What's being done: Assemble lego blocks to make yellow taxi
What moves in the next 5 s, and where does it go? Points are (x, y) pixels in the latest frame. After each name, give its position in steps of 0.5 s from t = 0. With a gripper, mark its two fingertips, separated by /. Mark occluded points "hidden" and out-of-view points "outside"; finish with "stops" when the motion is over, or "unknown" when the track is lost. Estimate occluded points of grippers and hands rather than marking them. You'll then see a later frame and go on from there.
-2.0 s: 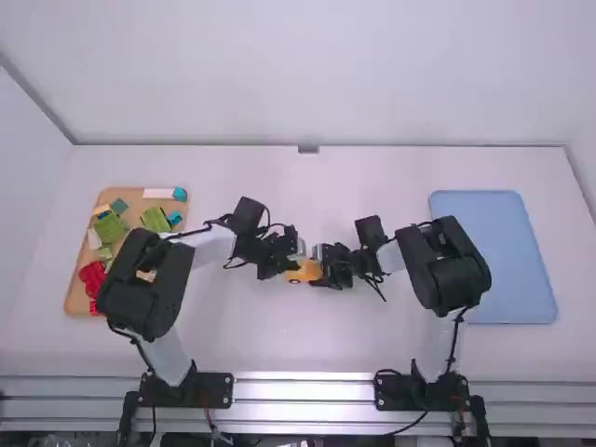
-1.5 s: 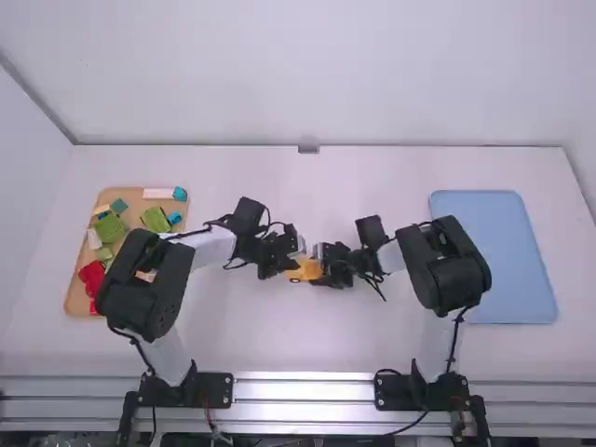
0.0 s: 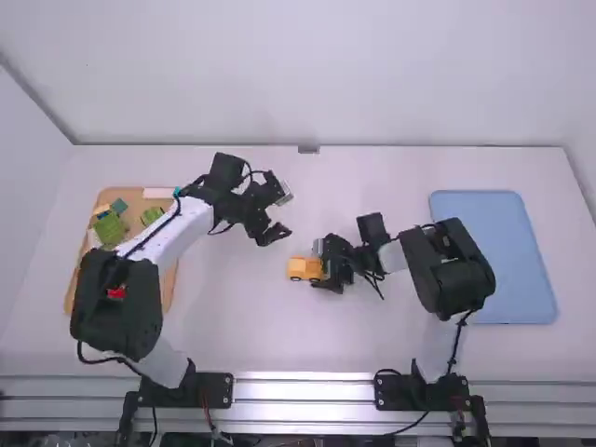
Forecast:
robot's left gripper: (273, 203)/(289, 233) (209, 181)/(248, 195) (128, 215)/(174, 202) (84, 236)/(126, 211) (97, 222)/(134, 200) (83, 190)/(121, 172) (82, 202)/(116, 183) (82, 209)/(111, 187) (93, 203)/(114, 177) (101, 212)/(111, 188) (101, 212)/(103, 195)
robot's right gripper: (312, 283)/(313, 248) (311, 246)/(319, 206) (270, 222)/(274, 180) (230, 214)/(231, 172) (223, 211)/(230, 172) (231, 213)/(239, 176) (234, 216)/(243, 180) (230, 212)/(237, 174) (228, 217)/(233, 178) (226, 219)/(231, 181) (228, 222)/(233, 184)

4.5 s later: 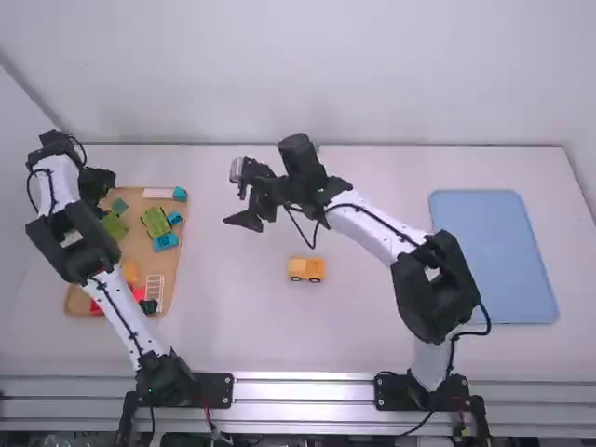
small yellow lego block: (101, 210) hidden hidden hidden hidden hidden hidden hidden hidden (205, 191) (258, 200)
robot's left gripper: (101, 212)/(111, 188) (101, 212)/(103, 195) (105, 215)/(105, 205) (109, 221)/(109, 212) (102, 222)/(103, 203) (101, 223)/(104, 210) (106, 223)/(108, 217) (106, 220)/(108, 214) (97, 193)/(100, 186) (222, 197)/(229, 198) (262, 203)/(268, 208)
robot's right gripper: (226, 219)/(231, 181) (228, 222)/(233, 184) (229, 223)/(233, 186) (229, 224)/(234, 187) (231, 222)/(236, 185) (232, 224)/(236, 187) (232, 224)/(237, 187) (233, 222)/(238, 185) (233, 208)/(242, 173) (255, 192)/(266, 165) (274, 198)/(296, 169)

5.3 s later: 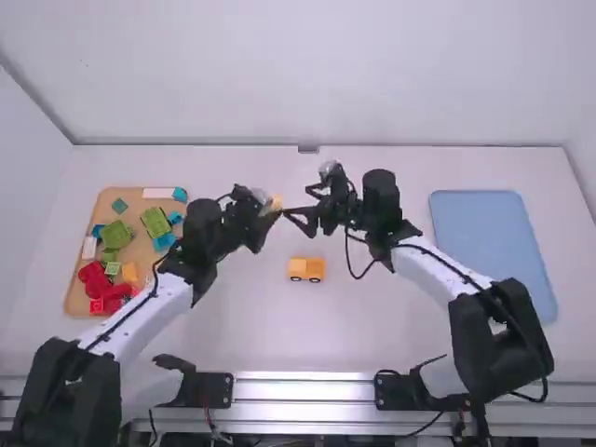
small yellow lego block: (275, 204) (286, 207) (298, 210) (301, 211) (305, 218) (301, 221) (296, 225) (293, 220) (293, 202) (294, 191) (294, 190)
robot's left gripper: (274, 206)/(280, 212) (292, 212)/(297, 218) (297, 211)/(302, 217) (298, 212)/(303, 218) (286, 200)/(312, 226) (292, 208)/(297, 241) (297, 222)/(295, 249) (296, 231)/(295, 239) (297, 203)/(297, 215) (295, 189)/(297, 200) (298, 191)/(299, 202)
robot's right gripper: (284, 212)/(304, 189) (285, 213)/(301, 196) (285, 216)/(297, 203) (291, 209)/(296, 205) (294, 213)/(298, 208) (294, 217)/(297, 208) (288, 229)/(289, 219) (288, 230)/(289, 220) (285, 216)/(288, 182) (292, 204)/(291, 176) (287, 200)/(287, 184)

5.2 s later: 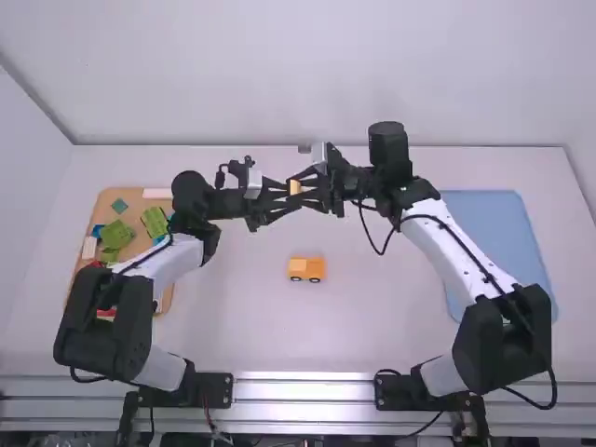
small yellow lego block: (294, 190) (309, 205) (346, 244) (351, 257) (346, 264) (338, 263) (333, 262) stops
robot's left gripper: (298, 191)/(299, 202) (296, 180)/(302, 215) (278, 184)/(298, 207) (272, 181)/(295, 204) (271, 181)/(295, 204) (271, 182)/(295, 204) (271, 182)/(295, 204) (265, 188)/(290, 207) (289, 229)/(293, 265) (301, 232)/(304, 268) (302, 232)/(305, 267)
robot's right gripper: (287, 198)/(287, 184) (299, 183)/(302, 173) (340, 234)/(350, 232) (348, 245)/(357, 249) (349, 258)/(352, 267) (340, 243)/(340, 272) (349, 257)/(350, 283) (357, 208)/(366, 236) (339, 222)/(365, 199) (342, 235)/(355, 199) (343, 254)/(353, 220)

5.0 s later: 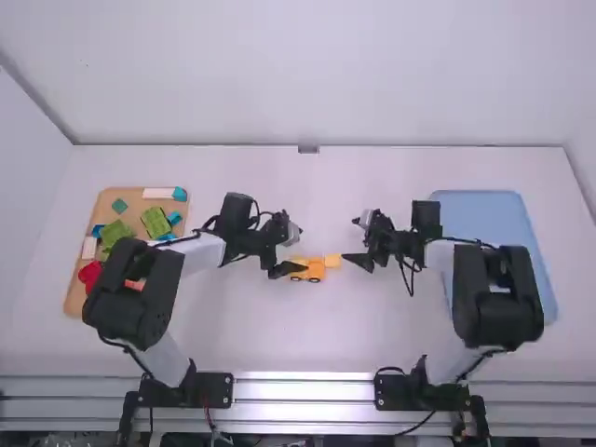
small yellow lego block: (333, 262) (333, 262) (334, 261) (334, 260) (331, 260) (328, 260) (321, 263) (317, 265) stops
robot's left gripper: (302, 232)/(305, 267) (304, 232)/(308, 266) (305, 233)/(308, 267) (307, 234)/(309, 268) (306, 246)/(306, 280) (308, 253)/(308, 284) (309, 259)/(309, 280) stops
robot's right gripper: (343, 254)/(353, 220) (338, 263)/(342, 231) (331, 264)/(331, 243) (332, 266)/(332, 251) (333, 262)/(334, 252) (328, 263)/(328, 253) (318, 267)/(317, 257) (315, 269)/(315, 260) (315, 269)/(316, 259) (315, 269)/(316, 259) (315, 280)/(316, 259)

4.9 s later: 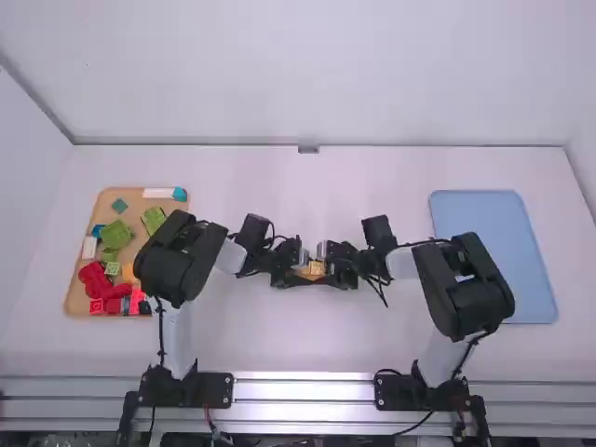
robot's left gripper: (312, 262)/(312, 282) (312, 263)/(312, 282) (312, 263)/(312, 282) (312, 262)/(312, 282) (312, 262)/(311, 282) (312, 263)/(311, 282) (312, 262)/(311, 282) (312, 263)/(312, 282) (313, 254)/(312, 287) (289, 240)/(295, 271) (276, 187)/(301, 208)
robot's right gripper: (315, 280)/(316, 260) (316, 272)/(316, 262) (316, 278)/(317, 254) (324, 261)/(324, 261) (320, 262)/(320, 262) (311, 270)/(311, 270) (319, 260)/(319, 260) (317, 260)/(317, 260) (322, 234)/(332, 203) (327, 216)/(347, 191) (309, 213)/(326, 181)

